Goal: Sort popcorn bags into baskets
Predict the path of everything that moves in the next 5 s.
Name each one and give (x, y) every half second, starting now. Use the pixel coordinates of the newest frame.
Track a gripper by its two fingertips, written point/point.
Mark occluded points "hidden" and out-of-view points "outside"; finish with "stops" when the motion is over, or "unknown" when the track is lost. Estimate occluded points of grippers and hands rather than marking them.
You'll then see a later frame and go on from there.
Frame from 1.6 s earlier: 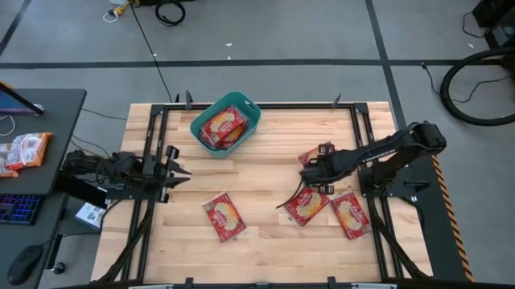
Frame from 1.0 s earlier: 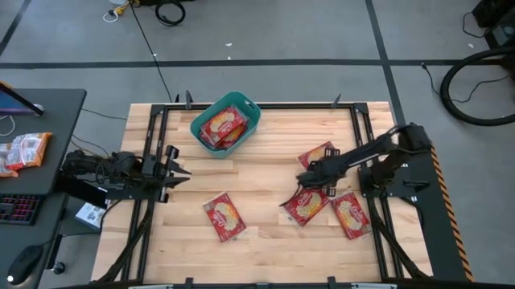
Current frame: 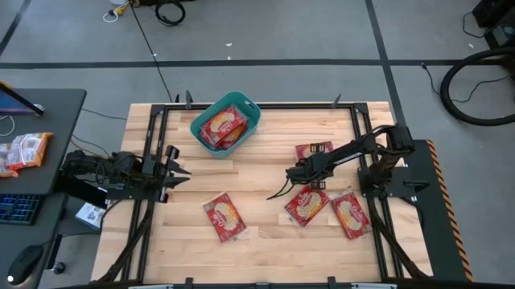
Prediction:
red popcorn bag: (315, 157) (280, 151) (248, 141) (223, 127) (222, 123) stops
robot's right gripper: (316, 165)/(316, 164) (289, 157)/(289, 157) (260, 145)/(260, 145) (237, 136)/(237, 136) (232, 121)/(231, 119) (236, 129)/(234, 123) (255, 172)/(252, 164) (284, 208)/(282, 200) (312, 217)/(309, 209) (316, 216)/(313, 209) (310, 210)/(310, 210)

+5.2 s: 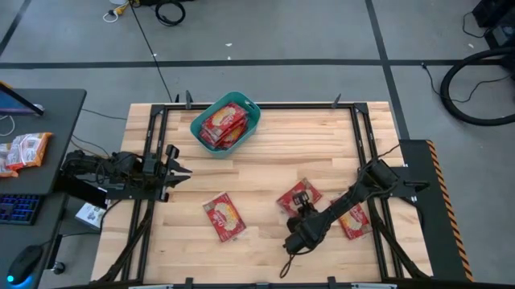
red popcorn bag: (299, 199) (274, 185) (253, 155) (231, 132) (222, 120) (222, 120) (225, 118) stops
robot's right gripper: (306, 208)/(305, 208) (283, 188)/(283, 188) (263, 160)/(263, 160) (237, 133)/(237, 133) (236, 124)/(236, 124) (231, 119)/(230, 114) (234, 133)/(232, 126) (262, 170)/(261, 162) (284, 212)/(283, 204) (328, 213)/(328, 205) (348, 218)/(350, 210)

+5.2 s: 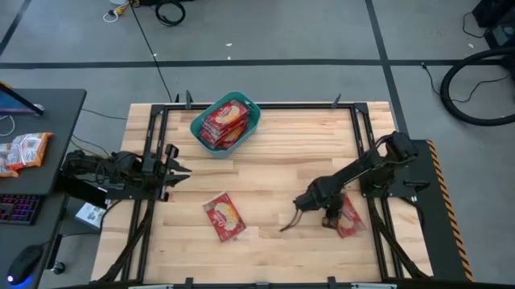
red popcorn bag: (345, 214) (279, 165) (272, 161) (273, 159) (274, 159) (275, 158) (275, 158) (272, 160) (267, 164) (263, 166) (260, 169)
robot's right gripper: (337, 215)/(338, 208) (286, 180)/(288, 173) (264, 171)/(267, 165) (262, 167)/(265, 161) (262, 165)/(265, 159) (267, 167)/(270, 161) (271, 168)/(272, 167) (266, 163)/(266, 163) (256, 151)/(256, 151) (245, 152)/(245, 150) (264, 179)/(264, 171)

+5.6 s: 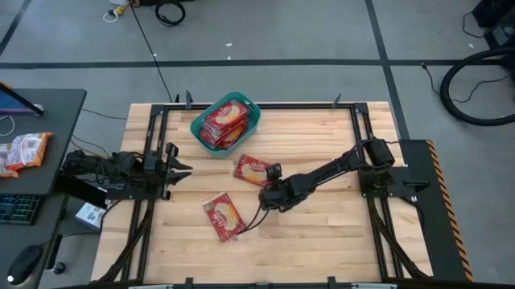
red popcorn bag: (256, 172) (255, 169) (255, 167) (254, 165) (251, 167) (249, 169) (248, 169) stops
robot's left gripper: (192, 168)/(191, 172) (192, 168)/(191, 172) (192, 168)/(191, 173) (194, 170)/(193, 174) (204, 175)/(203, 179) (213, 173)/(212, 178) (222, 172)/(222, 183) (237, 175)/(238, 190) (247, 172)/(249, 187) (248, 172)/(249, 178) (250, 174)/(251, 175)
robot's right gripper: (273, 190)/(270, 178) (274, 185)/(269, 174) (270, 182)/(267, 176) (267, 176)/(267, 175) (259, 175)/(259, 174) (259, 175)/(259, 175) (258, 173)/(258, 173) (258, 174)/(258, 174) (256, 176)/(256, 176) (255, 181)/(255, 180) (265, 171)/(266, 167)

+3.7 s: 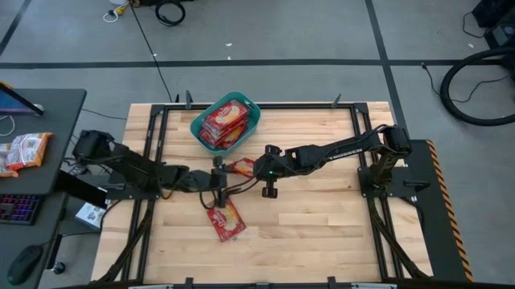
red popcorn bag: (248, 169) (247, 168) (247, 166) (246, 165) (218, 133) (217, 125) (221, 120) (224, 116) stops
red popcorn bag: (224, 217) (224, 217) (224, 217) (224, 217) (224, 217) (224, 217) (224, 217) (224, 217) (224, 217) (224, 217) (233, 209)
robot's left gripper: (242, 174)/(243, 189) (249, 173)/(250, 186) (249, 175)/(249, 176) (249, 164)/(250, 165) (244, 136)/(245, 137) (224, 112)/(225, 113) (225, 110)/(228, 113) (242, 131)/(244, 139) (245, 166)/(244, 176) (226, 212)/(222, 222) (227, 217)/(223, 226)
robot's right gripper: (257, 175)/(257, 175) (256, 179)/(256, 179) (256, 182)/(256, 180) (274, 164)/(275, 160) (284, 160)/(285, 155) (281, 160)/(282, 156) (278, 164)/(279, 159) (278, 164)/(279, 160) (279, 168)/(280, 164) stops

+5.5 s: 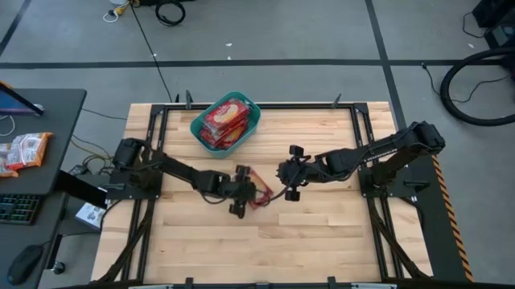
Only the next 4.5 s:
red popcorn bag: (253, 188) (254, 183) (254, 182) (254, 182) (245, 163) (234, 141) (223, 118) (221, 114) (223, 114) (225, 115)
robot's left gripper: (254, 187)/(253, 196) (251, 191)/(248, 200) (252, 184)/(248, 196) (249, 190)/(249, 191) (252, 179)/(252, 180) (238, 128)/(238, 129) (226, 110)/(227, 111) (230, 111)/(235, 117) (221, 102)/(225, 108) (226, 118)/(229, 124)
robot's right gripper: (276, 176)/(277, 171) (276, 178)/(277, 173) (276, 178)/(276, 174) (275, 180)/(276, 175) (283, 177)/(283, 172) (288, 173)/(290, 169) (287, 174)/(288, 169) (286, 175)/(287, 170) stops

